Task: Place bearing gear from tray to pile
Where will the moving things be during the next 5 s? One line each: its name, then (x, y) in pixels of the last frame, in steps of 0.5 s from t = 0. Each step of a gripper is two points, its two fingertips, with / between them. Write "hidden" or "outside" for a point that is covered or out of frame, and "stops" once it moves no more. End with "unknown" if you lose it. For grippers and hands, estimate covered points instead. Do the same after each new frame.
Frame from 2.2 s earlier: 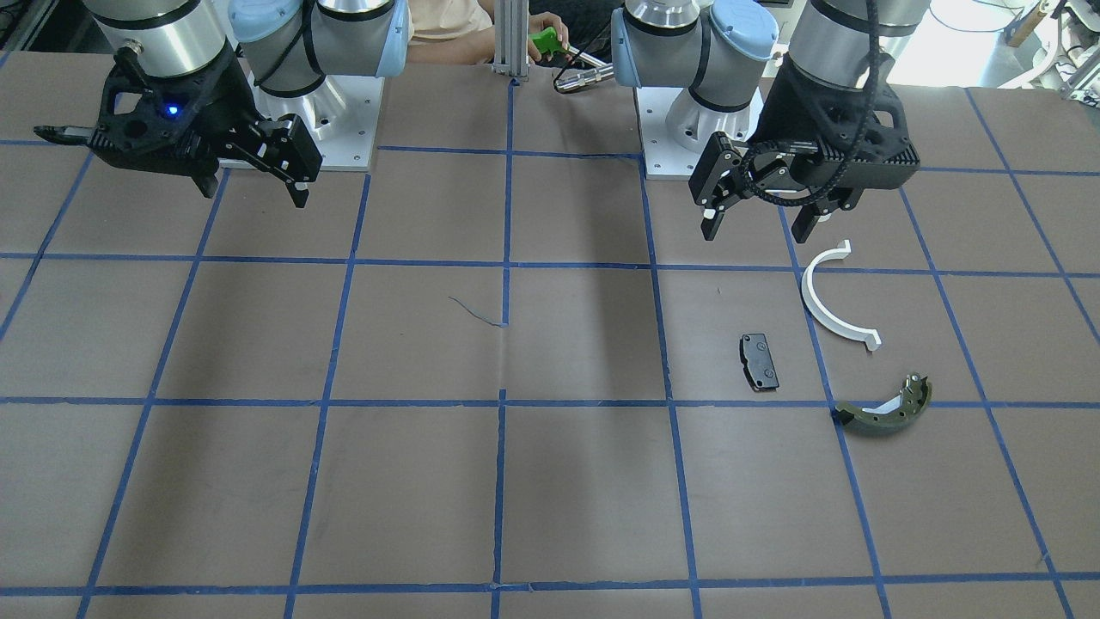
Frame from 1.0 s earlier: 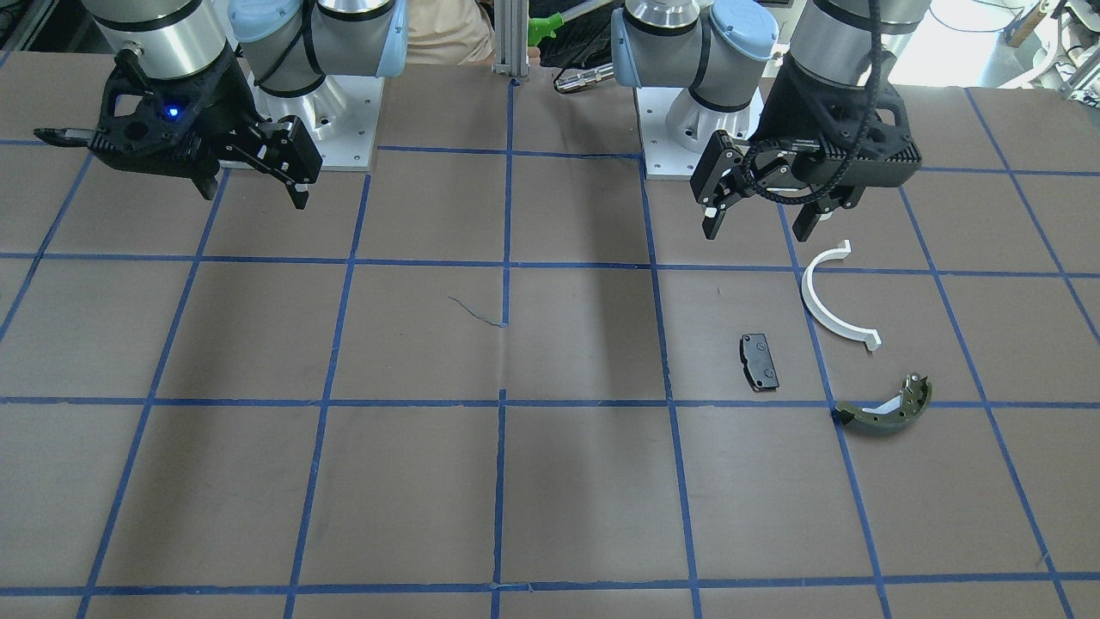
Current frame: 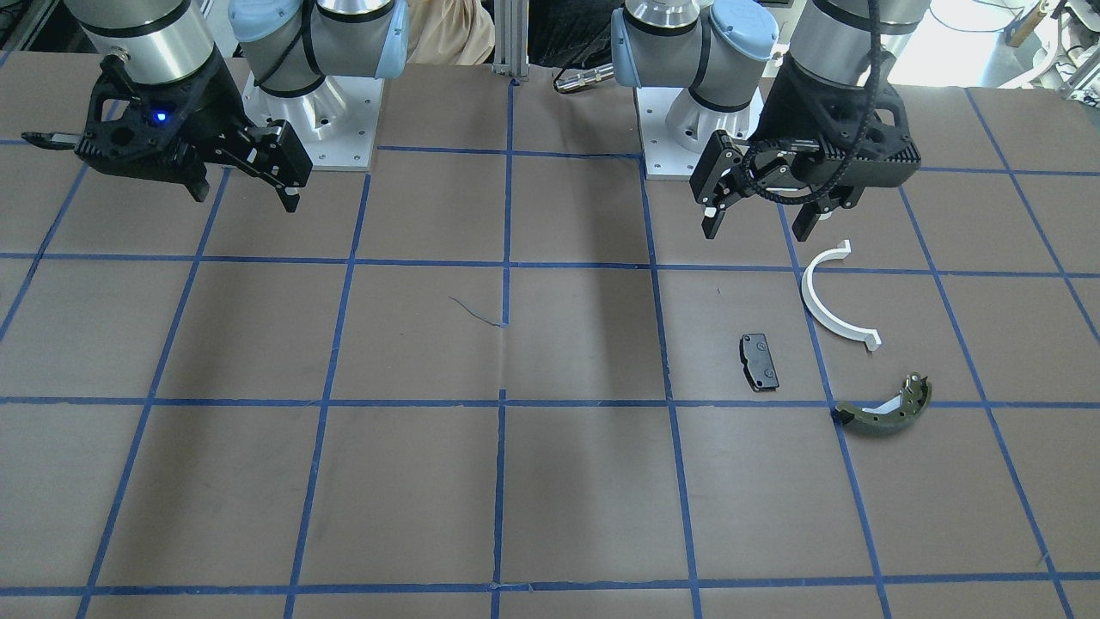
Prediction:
robot's right gripper: (292, 206)/(209, 196) (279, 210)/(197, 199) (220, 212)/(134, 212) (94, 222)/(4, 240) outside outside outside outside outside outside outside

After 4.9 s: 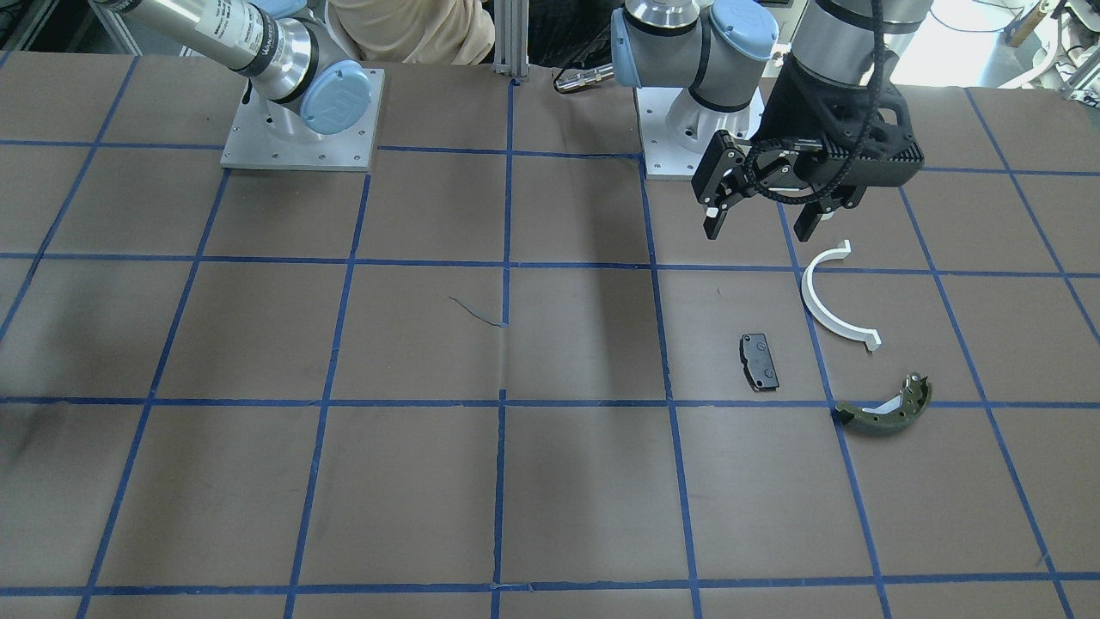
robot's right gripper: outside outside outside outside outside (101, 370)/(81, 381) (280, 368)/(261, 375) (420, 373)/(401, 378) (510, 373)/(494, 377) (544, 365)/(529, 367) (555, 358)/(514, 364)

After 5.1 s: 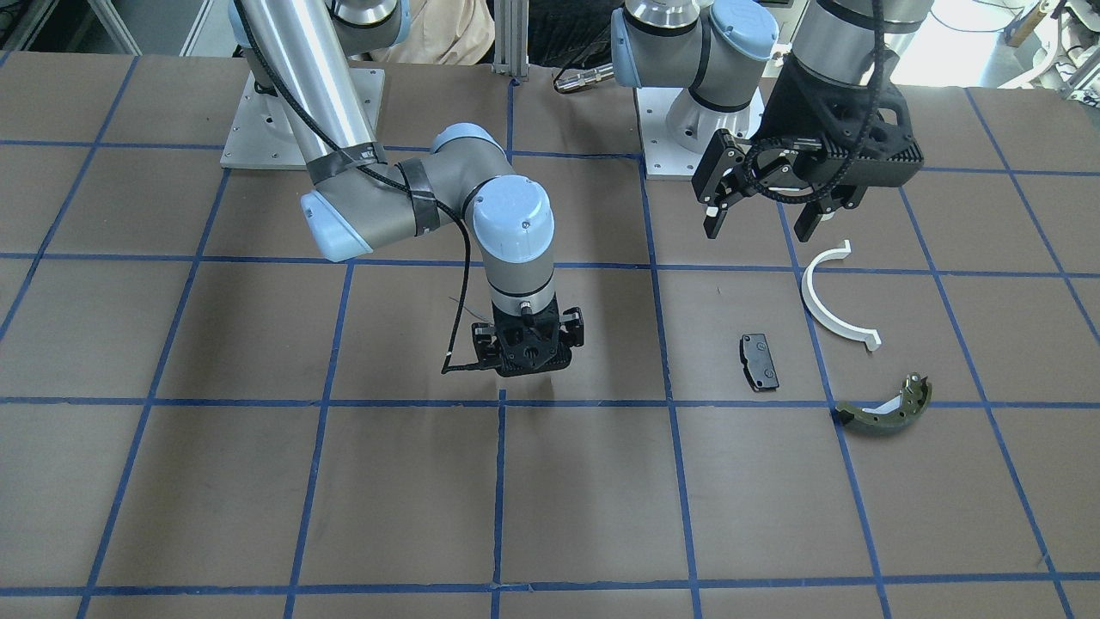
robot's left gripper: (794, 237)/(711, 234) (787, 257)/(706, 254) (719, 326)/(648, 329) (613, 359)/(548, 363) (579, 365)/(519, 370) (569, 357)/(513, 360) (566, 357)/(514, 361) (547, 363)/(531, 364) (565, 379)/(550, 380) (632, 393)/(616, 392) (714, 382)/(698, 380)
robot's right gripper: (556, 357)/(507, 364) (497, 359)/(431, 369) (330, 358)/(254, 370) (152, 353)/(72, 361) outside outside outside outside outside outside outside

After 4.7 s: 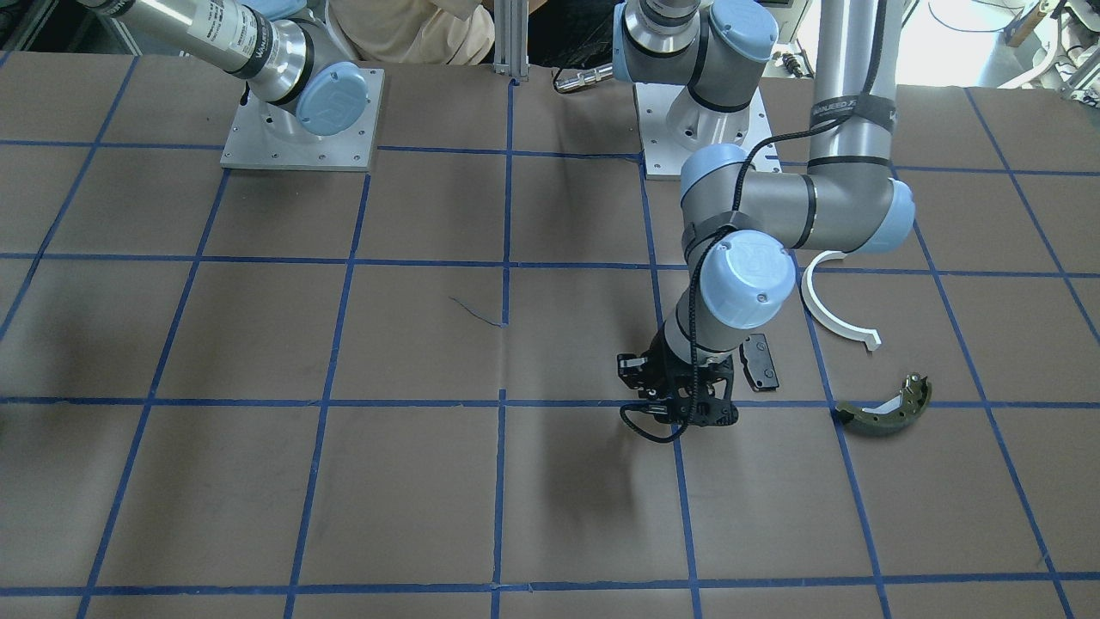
robot's left gripper: (658, 392)/(642, 392) (742, 377)/(727, 376) (796, 374)/(781, 372) (805, 376)/(790, 374) (817, 382)/(785, 377) (838, 379)/(777, 369) (836, 359)/(773, 348) (817, 311)/(747, 304) (777, 266)/(700, 258) (769, 251)/(688, 240) (770, 243)/(685, 233)
robot's right gripper: outside outside outside outside outside (35, 390)/(15, 394) (213, 380)/(194, 381) (377, 364)/(360, 362) (498, 356)/(484, 354) (544, 341)/(530, 339) (559, 341)/(522, 336)

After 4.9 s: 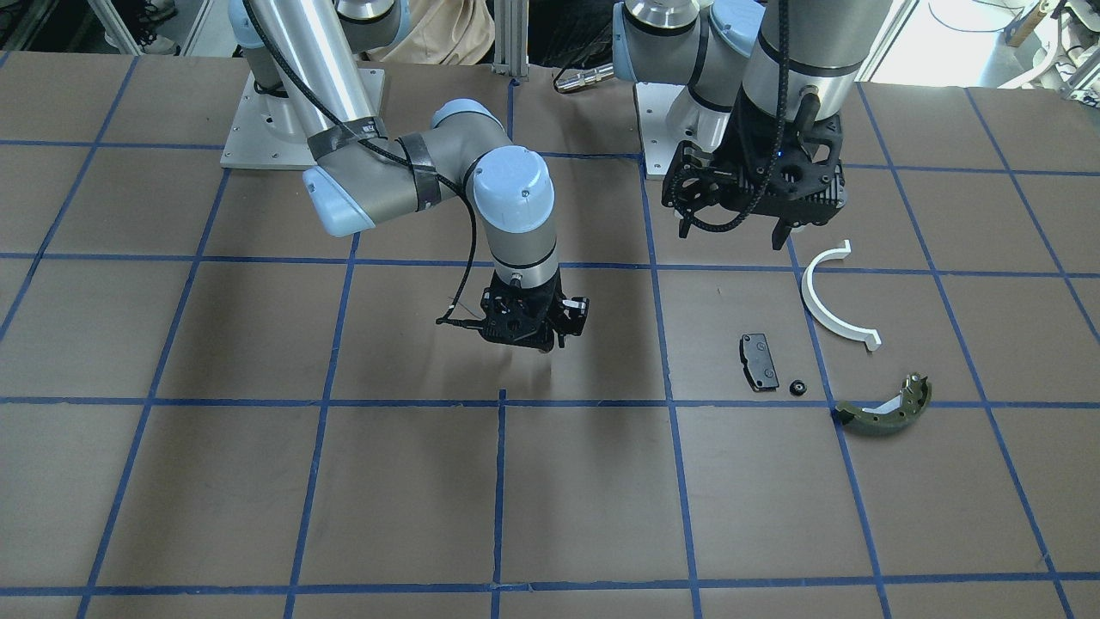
robot's left gripper: (770, 244)/(686, 234) (763, 242)/(681, 236) (710, 287)/(637, 281) (622, 338)/(558, 336) (583, 359)/(524, 359) (576, 356)/(518, 356) (580, 346)/(526, 346) (566, 350)/(539, 350) (559, 353)/(544, 353) (598, 367)/(582, 367) (695, 358)/(680, 356)
robot's right gripper: (558, 340)/(524, 336) (539, 356)/(479, 350) (424, 347)/(355, 345) (339, 284)/(265, 284) (288, 236)/(207, 235) (286, 227)/(205, 226) (305, 217)/(225, 213) (315, 213)/(235, 211) stops

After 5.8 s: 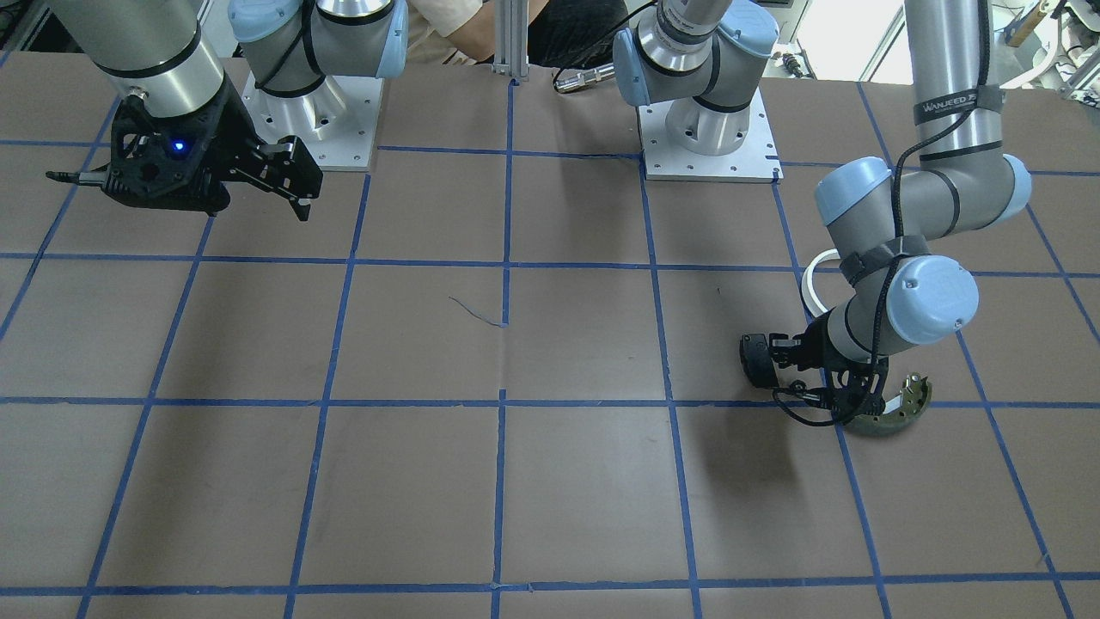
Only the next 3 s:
robot's left gripper: (796, 364)/(781, 362) (796, 368)/(781, 366) (807, 367)/(793, 366) (821, 365)/(780, 362) (831, 351)/(770, 348) (786, 298)/(709, 298) (756, 230)/(670, 228)

